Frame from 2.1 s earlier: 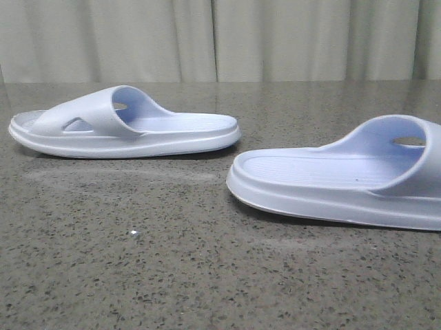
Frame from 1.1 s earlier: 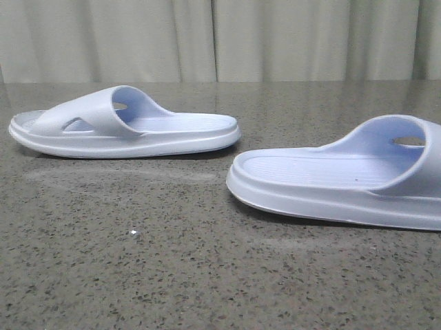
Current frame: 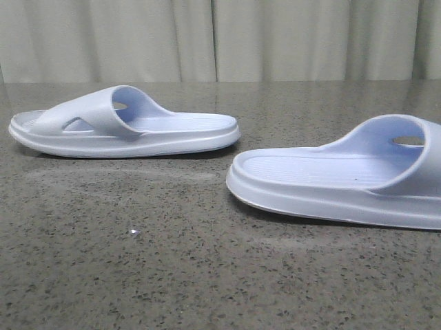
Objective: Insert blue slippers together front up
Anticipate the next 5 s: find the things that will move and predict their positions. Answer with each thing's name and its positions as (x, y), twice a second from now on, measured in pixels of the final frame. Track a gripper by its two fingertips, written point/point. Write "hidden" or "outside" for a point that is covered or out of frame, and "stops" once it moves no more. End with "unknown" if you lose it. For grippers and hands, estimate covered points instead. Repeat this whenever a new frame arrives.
pale blue slipper: (124, 127) (124, 127) (124, 127) (124, 127) (124, 127) (124, 127) (124, 127) (124, 127) (125, 126) (109, 117) (77, 89)
pale blue slipper: (378, 180) (378, 180) (378, 180) (378, 180) (365, 181) (360, 181) (359, 181) (359, 181) (359, 181) (358, 177) (337, 117)
left gripper: outside outside outside outside outside outside (30, 85)/(3, 117) (35, 98)/(9, 127) (43, 114)/(20, 136) (19, 85)/(2, 104) outside

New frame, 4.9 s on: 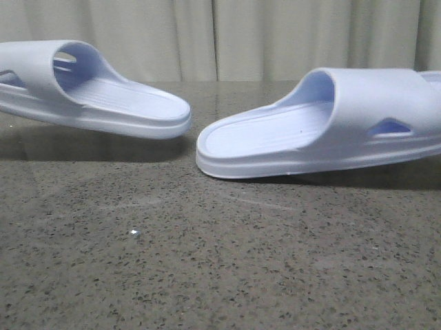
pale blue slipper: (74, 93) (95, 67) (85, 94) (102, 83) (124, 83) (124, 99) (119, 100) (132, 110) (134, 122) (136, 128) (136, 127)
pale blue slipper: (336, 129) (342, 61) (342, 29) (300, 57) (263, 63) (226, 71) (198, 78) (222, 94) (216, 97) (206, 94) (209, 95)
left gripper: outside outside outside outside (22, 59)/(6, 78) (35, 56)/(18, 74) (35, 59)/(19, 76) (44, 65)/(26, 82) (47, 72)/(26, 100) (54, 35)/(29, 69) outside
right gripper: outside outside outside (419, 46)/(432, 63) (376, 62)/(391, 75) (325, 60)/(338, 72) (288, 65)/(301, 76) (342, 39)/(354, 64) (358, 30)/(370, 59) (366, 29)/(378, 58) (382, 5)/(394, 14)

